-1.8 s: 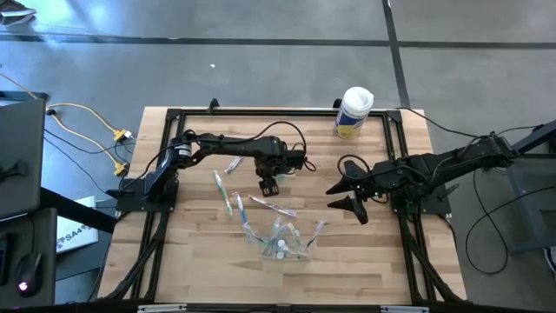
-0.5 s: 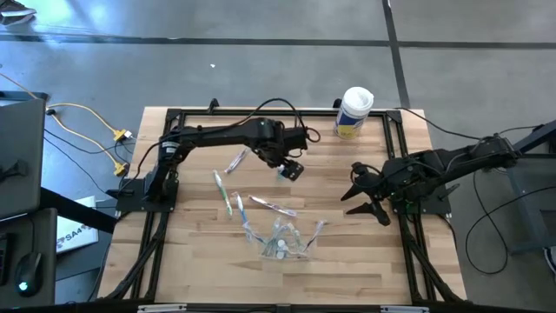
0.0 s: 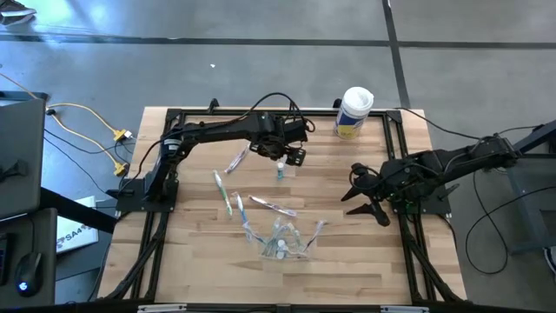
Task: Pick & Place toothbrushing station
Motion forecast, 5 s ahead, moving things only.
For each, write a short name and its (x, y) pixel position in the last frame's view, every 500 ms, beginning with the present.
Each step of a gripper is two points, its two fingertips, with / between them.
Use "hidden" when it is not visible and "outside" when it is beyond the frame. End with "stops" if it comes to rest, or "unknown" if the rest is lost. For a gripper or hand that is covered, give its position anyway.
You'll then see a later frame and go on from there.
robot's left gripper: (274, 156)/(289, 161) (275, 161)/(290, 166) (274, 162)/(289, 167) (275, 164)/(290, 170) (274, 164)/(288, 170) (276, 165)/(287, 168) (276, 166)/(284, 169) (278, 170)/(283, 172) (278, 170)/(282, 172) (272, 163)/(276, 166) (257, 199)/(261, 204)

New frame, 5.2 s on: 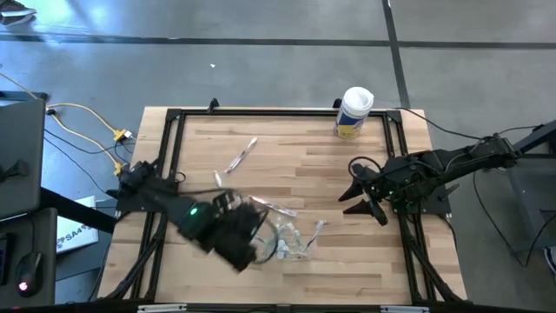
robot's left gripper: (250, 221)/(252, 227) (253, 255)/(252, 262) (270, 244)/(269, 250) (276, 247)/(275, 254) (281, 241)/(280, 247) (281, 239)/(280, 245) (279, 238)/(282, 243) (281, 241)/(285, 245) (278, 244)/(283, 247) stops
robot's right gripper: (341, 212)/(338, 201) (341, 212)/(337, 201) (343, 217)/(339, 206) (346, 223)/(341, 211) (346, 223)/(341, 211) (346, 223)/(341, 211) (346, 223)/(341, 211) (347, 224)/(342, 212) (349, 227)/(343, 215) stops

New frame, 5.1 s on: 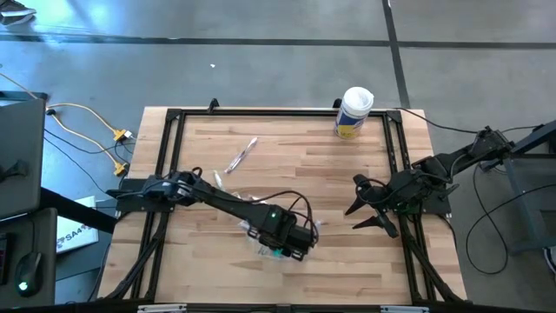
robot's left gripper: (275, 244)/(284, 248) (276, 244)/(286, 249) (279, 239)/(289, 245) (274, 217)/(283, 226) (255, 189)/(263, 201) (254, 166)/(254, 167) (225, 152)/(225, 152) (246, 192)/(246, 192) (247, 201)/(247, 201) (256, 214)/(256, 214) (257, 216)/(257, 216)
robot's right gripper: (351, 228)/(345, 216) (351, 228)/(345, 216) (351, 228)/(345, 216) (353, 240)/(345, 228) (317, 245)/(316, 244) (290, 250)/(290, 250) (284, 235)/(283, 235) (284, 238)/(284, 237) (284, 241)/(284, 241) (281, 245)/(281, 245) (286, 240)/(286, 240)

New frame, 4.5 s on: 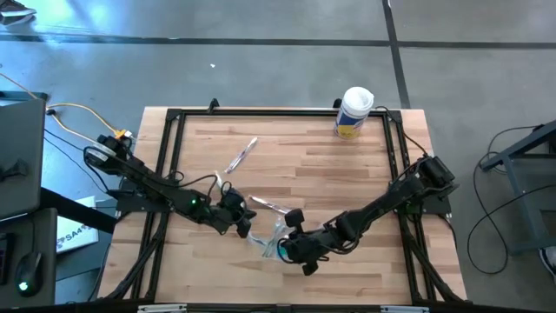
robot's left gripper: (256, 214)/(256, 214) (257, 216)/(257, 216) (257, 216)/(257, 216) (257, 216)/(257, 216) (258, 216)/(258, 216) (254, 207)/(254, 207) (243, 205)/(243, 205) (227, 207)/(227, 207) (228, 196)/(229, 205) (234, 207)/(230, 218) (226, 196)/(223, 208)
robot's right gripper: (281, 245)/(281, 245) (286, 240)/(286, 240) (289, 236)/(289, 236) (286, 241)/(286, 241) (286, 240)/(286, 240) (295, 234)/(295, 234) (328, 228)/(328, 228) (345, 225)/(345, 225) (345, 226)/(345, 226) (345, 234)/(345, 234) (348, 239)/(348, 239)

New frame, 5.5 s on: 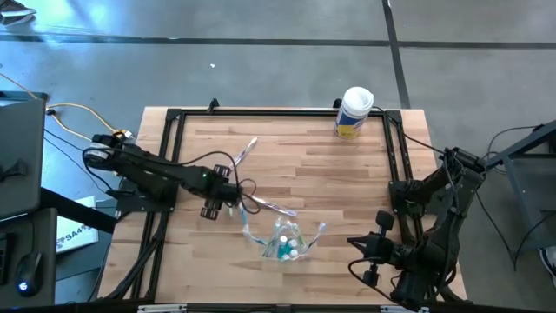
green toothbrush: (223, 193) (223, 193) (223, 195) (221, 198) (218, 197) (227, 214) (243, 259) (253, 252) (261, 249) (266, 249) (269, 249)
blue toothbrush: (243, 216) (243, 216) (256, 213) (263, 205) stops
robot's left gripper: (224, 188)/(221, 199) (224, 188)/(220, 198) (220, 194)/(217, 199) (213, 197)/(213, 198) (206, 191)/(206, 192) (224, 207)/(224, 208) (252, 252)/(252, 254) (258, 245)/(259, 246) (264, 247)/(264, 248) (266, 245)/(268, 248) (267, 248)/(268, 251)

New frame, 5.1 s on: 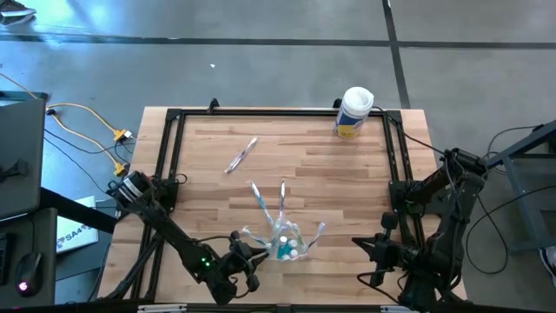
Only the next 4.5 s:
robot's left gripper: (268, 250)/(269, 253) (267, 248)/(272, 258) (273, 254)/(276, 268) (260, 238)/(264, 253) (234, 160)/(242, 172) (224, 126)/(233, 135) (238, 132)/(246, 138) (235, 144)/(243, 150) (236, 150)/(244, 154) (238, 153)/(246, 157)

